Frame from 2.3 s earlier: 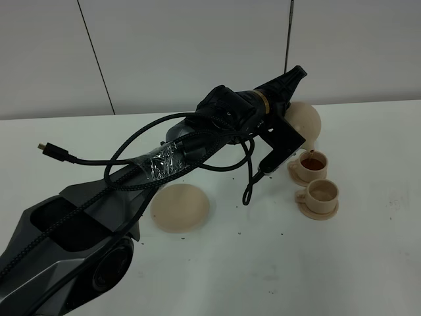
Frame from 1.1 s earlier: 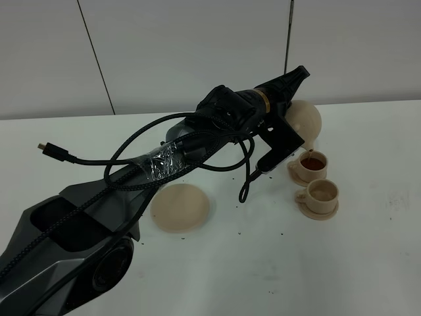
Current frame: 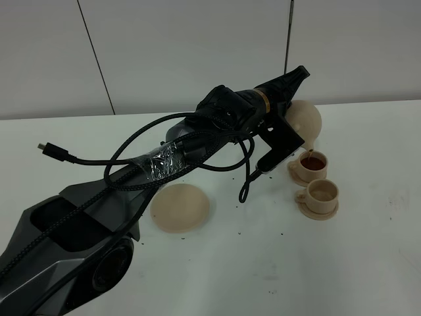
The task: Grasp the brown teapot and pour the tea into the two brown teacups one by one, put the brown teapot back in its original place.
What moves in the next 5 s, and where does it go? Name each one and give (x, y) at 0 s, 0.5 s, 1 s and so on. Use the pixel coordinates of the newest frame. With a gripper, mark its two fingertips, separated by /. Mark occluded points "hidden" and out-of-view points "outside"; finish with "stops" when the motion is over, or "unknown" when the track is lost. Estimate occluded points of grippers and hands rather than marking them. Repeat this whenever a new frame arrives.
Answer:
brown teapot: (302, 122) (302, 122) (303, 122) (300, 122) (292, 121) (277, 124) (258, 136) (254, 145) (253, 153) (257, 164) (259, 165)
black robot gripper: (288, 107)/(285, 103) (288, 107)/(285, 103) (288, 107)/(285, 103) (284, 108)/(280, 104) (273, 109)/(270, 105) (255, 117)/(253, 113) (234, 134)/(232, 129) (230, 145)/(228, 140) (230, 154)/(228, 149) (234, 164)/(231, 159) (235, 165)/(233, 160)

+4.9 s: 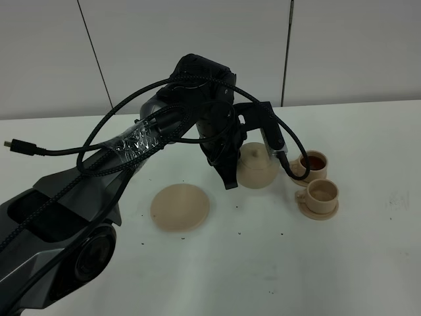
brown teapot: (257, 165) (269, 166) (274, 162) (280, 161) (286, 161) (285, 158) (291, 157) (292, 156) (294, 156) (296, 156) (299, 155)
black robot gripper: (234, 165)/(231, 160) (245, 166)/(243, 162) (249, 161)/(248, 156) (255, 157)/(254, 152) (263, 153)/(262, 148) (265, 148)/(263, 144) (273, 144)/(271, 139) (276, 143)/(274, 138) (279, 142)/(276, 137) (282, 141)/(279, 136) (285, 139)/(283, 134)

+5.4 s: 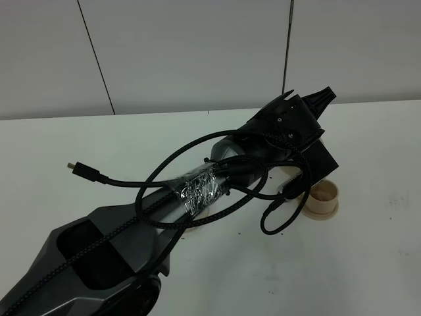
brown teapot: (302, 153) (305, 153) (309, 151) (314, 149) (319, 147) (320, 147) (319, 147) (320, 147) stops
black robot gripper: (288, 138)/(285, 133) (292, 137)/(290, 132) (297, 135)/(294, 130) (302, 132)/(299, 128) (308, 130)/(305, 126) (309, 129)/(306, 125) (310, 130)/(306, 126) (311, 129)/(307, 125) stops

